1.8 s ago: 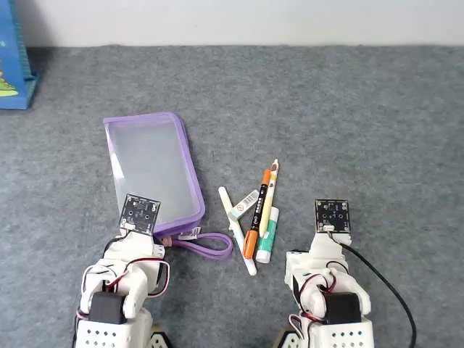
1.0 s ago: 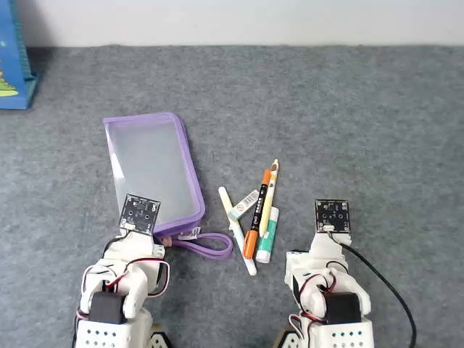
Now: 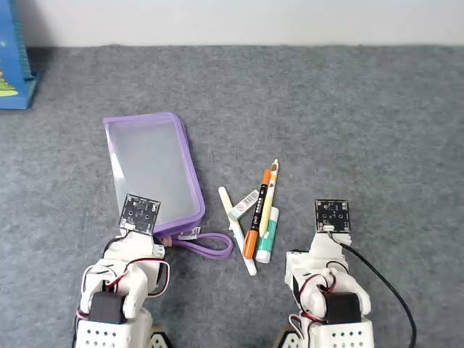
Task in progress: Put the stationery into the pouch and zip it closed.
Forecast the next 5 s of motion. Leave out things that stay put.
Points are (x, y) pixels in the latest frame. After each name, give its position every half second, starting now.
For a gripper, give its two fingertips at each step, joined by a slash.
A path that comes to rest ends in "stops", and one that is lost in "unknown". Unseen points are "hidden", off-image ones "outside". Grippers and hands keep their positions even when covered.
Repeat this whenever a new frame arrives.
purple mesh zipper pouch: (152, 176) (152, 176) (152, 176) (152, 176) (152, 176) (152, 176) (152, 176) (152, 176) (153, 176) (156, 176) (166, 176)
left gripper: (141, 241)/(147, 243) (128, 239)/(134, 240) (113, 240)/(119, 240) (98, 241)/(104, 240) (82, 243)/(89, 241) (79, 241)/(90, 236) (80, 240)/(94, 231) (80, 240)/(94, 231) (81, 239)/(98, 231) (90, 236)/(116, 228) (128, 231)/(159, 232)
right gripper: (318, 244)/(323, 244) (318, 244)/(323, 244) (309, 243)/(315, 242) (298, 242)/(305, 239) (288, 240)/(294, 236) (248, 241)/(259, 229) (208, 244)/(223, 224) (196, 250)/(210, 231) (202, 242)/(208, 234) (219, 222)/(223, 217) (229, 213)/(233, 208)

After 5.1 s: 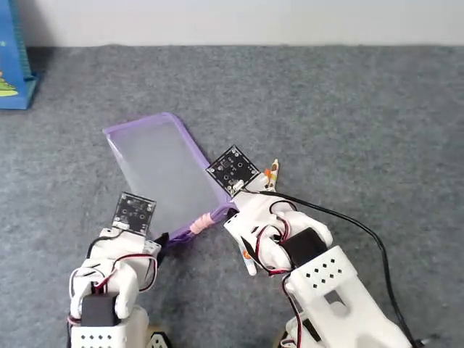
purple mesh zipper pouch: (168, 175) (174, 175) (182, 172) (182, 172) (182, 172) (184, 171) (185, 171) (185, 171) (186, 170) (175, 155) (166, 143)
left gripper: (136, 231)/(167, 233) (139, 234)/(167, 243) (155, 233)/(184, 245) (174, 226)/(205, 238) (171, 222)/(202, 233) (165, 219)/(197, 229) (160, 216)/(192, 225) (168, 225)/(196, 233) (191, 220)/(214, 232) (179, 212)/(191, 218) (165, 204)/(170, 206)
right gripper: (231, 211)/(235, 207) (230, 204)/(235, 201) (226, 206)/(231, 202) (223, 206)/(228, 202) (217, 211)/(222, 207) (222, 209)/(227, 205) (227, 207)/(232, 204) (231, 204)/(236, 201) (231, 204)/(236, 201) (232, 210)/(237, 207) (237, 210)/(243, 207)

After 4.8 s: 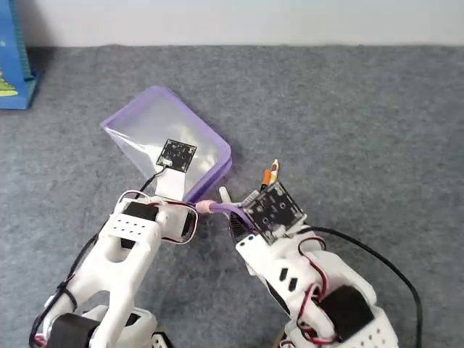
purple mesh zipper pouch: (167, 146) (163, 140) (168, 139) (175, 138) (175, 138) (178, 140) (184, 143) (186, 144) (186, 144) (184, 141) (182, 138)
left gripper: (171, 207)/(177, 209) (155, 201)/(161, 203) (147, 197)/(153, 199) (146, 196)/(152, 198) (141, 196)/(147, 198) (138, 196)/(146, 198) (138, 196)/(149, 198) (135, 197)/(158, 199) (130, 198)/(161, 199) (135, 191)/(157, 192) (139, 184)/(152, 186)
right gripper: (232, 214)/(238, 210) (245, 205)/(251, 202) (265, 188)/(271, 186) (292, 172)/(298, 170) (325, 164)/(331, 164) (337, 164)/(345, 164) (333, 167)/(343, 167) (323, 180)/(344, 179) (312, 191)/(336, 185) (308, 191)/(332, 184) (305, 191)/(328, 184)

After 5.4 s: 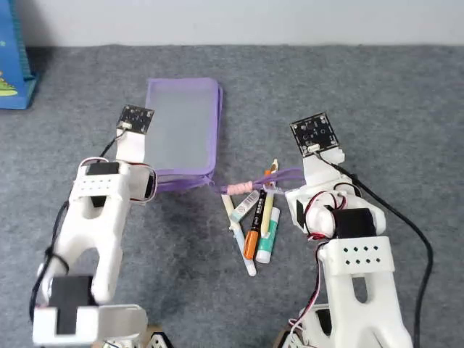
purple mesh zipper pouch: (181, 135) (164, 147) (147, 159) (143, 148) (141, 132) (138, 123) (132, 124) (128, 125) stops
left gripper: (142, 179)/(149, 181) (120, 174)/(127, 175) (98, 170)/(105, 169) (95, 159)/(107, 157) (96, 147)/(114, 144) (90, 143)/(110, 139) (73, 153)/(89, 148) (61, 165)/(73, 158) (58, 183)/(75, 174) (42, 186)/(59, 173) (42, 186)/(59, 173)
right gripper: (302, 191)/(326, 183) (292, 194)/(315, 186) (282, 198)/(304, 189) (280, 199)/(302, 189) (280, 199)/(302, 189) (277, 199)/(299, 190) (270, 201)/(292, 191) (257, 200)/(278, 189) (217, 190)/(237, 176) (187, 195)/(200, 179) (188, 191)/(193, 184)

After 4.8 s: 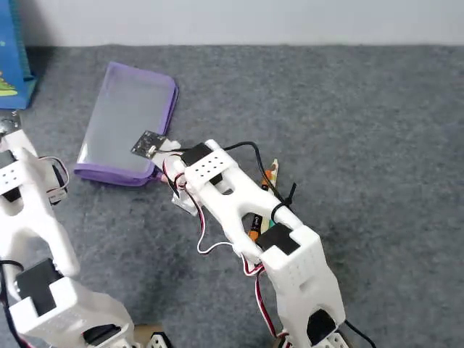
purple mesh zipper pouch: (128, 125) (128, 125) (152, 118) (160, 144) (161, 149) (168, 158) (158, 172) (149, 186) (147, 193) stops
left gripper: (42, 186)/(59, 173) (41, 186)/(59, 173) (53, 192)/(75, 185) (90, 194)/(117, 191) (105, 191)/(133, 190) (112, 186)/(137, 184) (107, 188)/(123, 188) (102, 191)/(109, 192) (94, 195)/(102, 194) stops
right gripper: (186, 196)/(193, 187) (190, 183)/(194, 178) (199, 152)/(204, 147) (207, 159)/(212, 154) (215, 166)/(219, 160) (224, 173)/(229, 168) (254, 175)/(271, 165) (283, 178)/(313, 162) (301, 196)/(341, 182) (283, 212)/(318, 201) (260, 225)/(295, 215)

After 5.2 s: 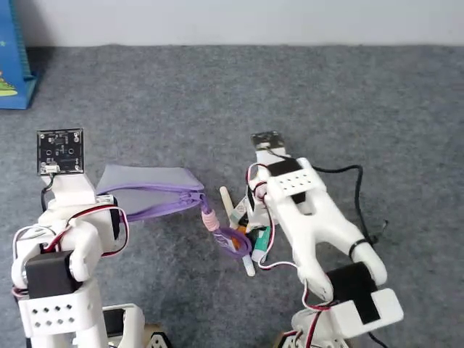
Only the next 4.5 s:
purple mesh zipper pouch: (147, 191) (147, 191) (147, 191) (147, 191) (148, 191) (152, 191) (160, 191) stops
green and white glue stick: (265, 235) (268, 235) (271, 240) (275, 246) (280, 249) (285, 237) (283, 213) (242, 207) (201, 201) (168, 196)
left gripper: (94, 194)/(102, 194) (94, 194)/(102, 194) (94, 194)/(102, 194) (94, 194)/(102, 194) (95, 195)/(103, 194) (101, 194)/(109, 193) (108, 191)/(116, 190) stops
right gripper: (253, 230)/(289, 220) (265, 226)/(297, 219) (267, 227)/(293, 222) (270, 228)/(289, 225) (272, 229)/(288, 226) (275, 216)/(295, 211) (272, 189)/(299, 180) (232, 189)/(254, 177) (192, 189)/(210, 173) (160, 189)/(174, 170)

